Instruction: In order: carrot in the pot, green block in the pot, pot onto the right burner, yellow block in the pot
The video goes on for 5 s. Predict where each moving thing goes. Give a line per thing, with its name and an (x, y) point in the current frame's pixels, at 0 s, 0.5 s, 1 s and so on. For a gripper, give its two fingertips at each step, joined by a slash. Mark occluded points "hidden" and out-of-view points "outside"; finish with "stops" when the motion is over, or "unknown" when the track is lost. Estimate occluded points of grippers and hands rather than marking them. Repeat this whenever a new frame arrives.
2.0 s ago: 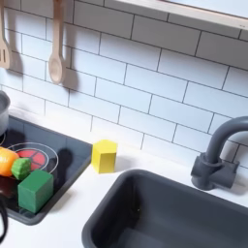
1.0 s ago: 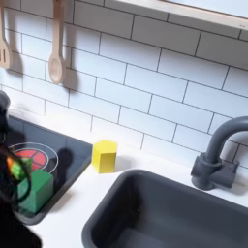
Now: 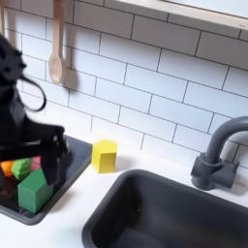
orange toy carrot: (8, 163) (8, 163) (8, 163) (8, 163) (8, 163) (8, 163) (6, 164) (3, 168) (2, 168) (14, 146) (15, 126)
black robot gripper: (0, 190)/(52, 184) (3, 166)/(49, 153) (1, 174)/(26, 159) (0, 175)/(4, 160) (0, 170)/(2, 156) (0, 169)/(5, 154) (0, 170)/(6, 156) (0, 173)/(8, 161) (0, 175)/(10, 165) (0, 155)/(29, 145) (1, 138)/(31, 127)

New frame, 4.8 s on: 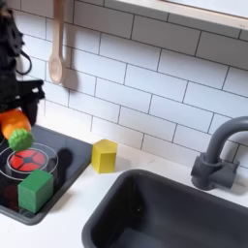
black robot gripper: (1, 138)/(31, 127) outside outside outside outside outside (0, 89)/(0, 92) (0, 109)/(17, 112) (0, 136)/(33, 139) (12, 160)/(52, 164) (22, 175)/(63, 181)

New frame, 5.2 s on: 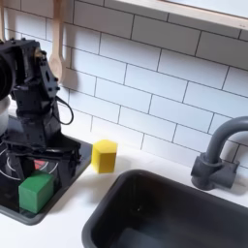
green block: (36, 191) (34, 192) (25, 191) (7, 134) (1, 110) hidden hidden hidden hidden hidden hidden
black robot gripper: (26, 181)/(66, 188) (16, 197)/(54, 203) (12, 205)/(40, 208) (0, 146)/(24, 148) (0, 121)/(12, 123) (0, 105)/(2, 107) (0, 88)/(0, 91) outside outside outside (0, 106)/(0, 110)

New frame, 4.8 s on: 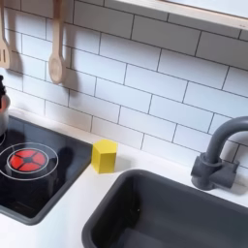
orange toy carrot: hidden hidden hidden hidden hidden hidden hidden hidden (3, 129) (11, 131) (23, 133)
green block: hidden hidden hidden hidden hidden hidden hidden hidden hidden (2, 138) (9, 140)
silver metal pot: (2, 112) (2, 112) (2, 112) (1, 112) (1, 113) hidden hidden (0, 127) (2, 131) (5, 134) (15, 137)
black robot gripper: (0, 105)/(0, 109) (0, 107)/(1, 111) (0, 110)/(1, 114) (0, 119)/(3, 124) (0, 127)/(3, 132) (0, 128)/(0, 132) (1, 130)/(4, 134) (5, 137)/(13, 141) (17, 142)/(25, 146) (30, 146)/(38, 151) (43, 149)/(52, 154)

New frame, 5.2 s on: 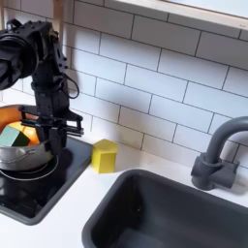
orange toy carrot: (29, 134) (40, 138) (45, 140) (46, 140) (46, 140) (46, 140) (46, 140) (47, 138) (49, 135) (47, 135) (34, 135)
green block: (13, 141) (22, 144) (26, 147) (27, 147) (27, 147) (27, 147) (27, 147) (37, 149) (54, 152) (55, 152) (32, 150)
silver metal pot: (19, 138) (29, 142) (33, 144) (34, 145) (34, 145) (34, 145) (34, 145) (37, 142) (43, 138) (41, 138) (28, 140)
yellow pentagonal block: (104, 157) (104, 157) (104, 157) (104, 157) (104, 157) (104, 157) (105, 157) (107, 157) stops
black robot gripper: (48, 150)/(57, 155) (55, 151)/(68, 161) (55, 144)/(77, 154) (54, 131)/(89, 137) (71, 134)/(106, 141) (85, 151)/(119, 159) (84, 166)/(119, 174) (87, 173)/(120, 181) (93, 176)/(124, 186) (91, 174)/(123, 183) (84, 162)/(117, 170)

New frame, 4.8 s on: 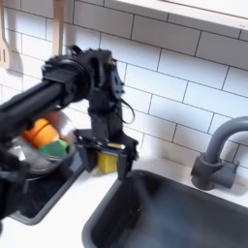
orange toy carrot: (45, 136) (23, 135) stops
green block: (53, 153) (11, 146) (11, 146) (11, 146) (11, 146) (11, 146) (11, 146) hidden hidden (11, 146) (11, 146)
silver metal pot: (38, 139) (17, 141) stops
yellow pentagonal block: (109, 157) (108, 156) (108, 156) (108, 156) (108, 156) (108, 156) (108, 156) (108, 155) (107, 153) (97, 136) (59, 113)
black robot gripper: (89, 171)/(122, 180) (78, 153)/(112, 160) (78, 153)/(111, 160) (78, 167)/(111, 176) (83, 178)/(114, 188) (85, 176)/(115, 186) (88, 172)/(117, 182) (91, 165)/(120, 174) (93, 163)/(120, 169) (85, 145)/(112, 150) (46, 123)/(76, 126)

